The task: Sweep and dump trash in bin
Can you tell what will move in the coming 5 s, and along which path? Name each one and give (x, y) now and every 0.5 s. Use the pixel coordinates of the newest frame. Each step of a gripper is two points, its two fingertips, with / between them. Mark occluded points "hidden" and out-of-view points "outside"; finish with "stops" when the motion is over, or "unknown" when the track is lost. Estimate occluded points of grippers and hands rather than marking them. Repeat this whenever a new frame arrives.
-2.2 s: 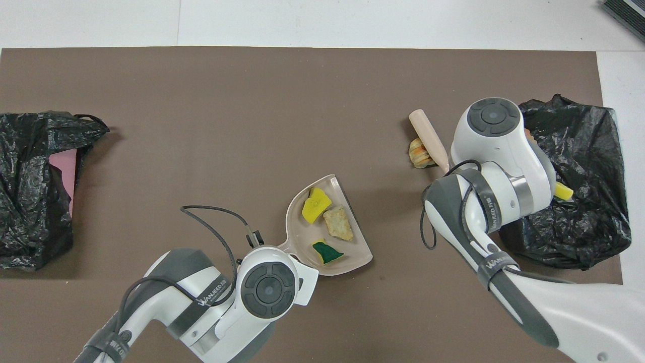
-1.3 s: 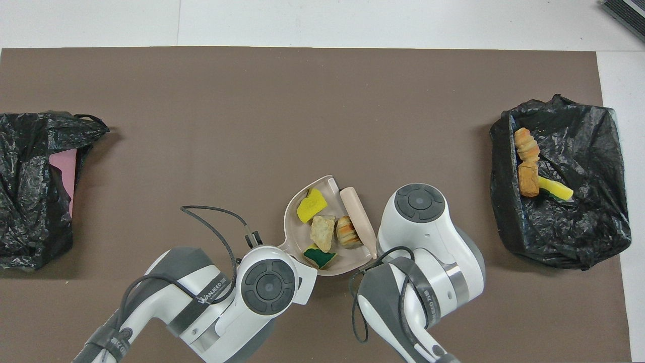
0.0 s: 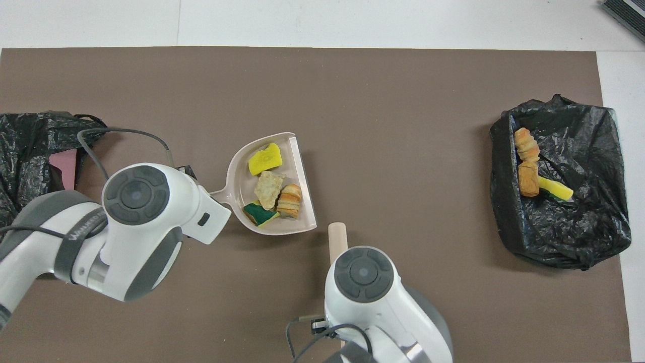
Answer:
beige dustpan: (259, 188) (201, 164) (117, 159) (39, 167) (1, 176) hidden hidden hidden (23, 170) (91, 180) (174, 178)
beige hand brush: (342, 287) (329, 324) (321, 333) (318, 328) (321, 303) (324, 295) stops
small striped croissant: (289, 201) (233, 185) (151, 183) (71, 190) (16, 198) (3, 192) (4, 186) (0, 191) (0, 191) hidden hidden
yellow sponge piece: (265, 158) (213, 133) (134, 127) (50, 135) hidden hidden hidden (19, 181) (21, 181) hidden hidden
pale bread chunk: (268, 189) (213, 167) (131, 162) (48, 170) hidden hidden (23, 207) (23, 209) (23, 209) hidden hidden
green and yellow sponge piece: (260, 215) (200, 194) (119, 192) (37, 202) hidden hidden hidden hidden hidden hidden hidden
robot's left gripper: (197, 206)/(194, 192) (130, 175)/(130, 161) (46, 169)/(47, 153) outside outside outside outside outside outside outside (107, 211)/(100, 197)
robot's right gripper: (352, 333)/(340, 335) outside outside outside (336, 320)/(310, 319) (383, 250)/(344, 242) (473, 174)/(432, 164) (553, 170)/(498, 158) (603, 175)/(543, 165) (627, 180)/(564, 172) (629, 189)/(566, 181)

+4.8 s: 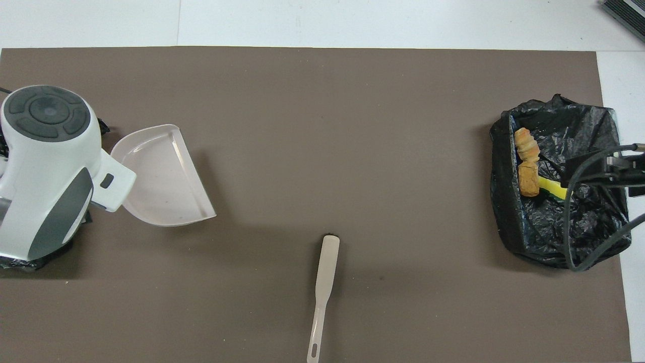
beige dustpan: (149, 181) (230, 170) (287, 160) (311, 164) (323, 171) stops
robot's left gripper: (76, 206)/(71, 191) (179, 216)/(169, 205) (258, 215)/(246, 208) (296, 217)/(283, 214) (323, 218)/(309, 216) (322, 195)/(284, 193) (272, 164)/(232, 162) (195, 133)/(151, 124) (128, 132)/(79, 125) (69, 160)/(11, 156) (44, 193)/outside

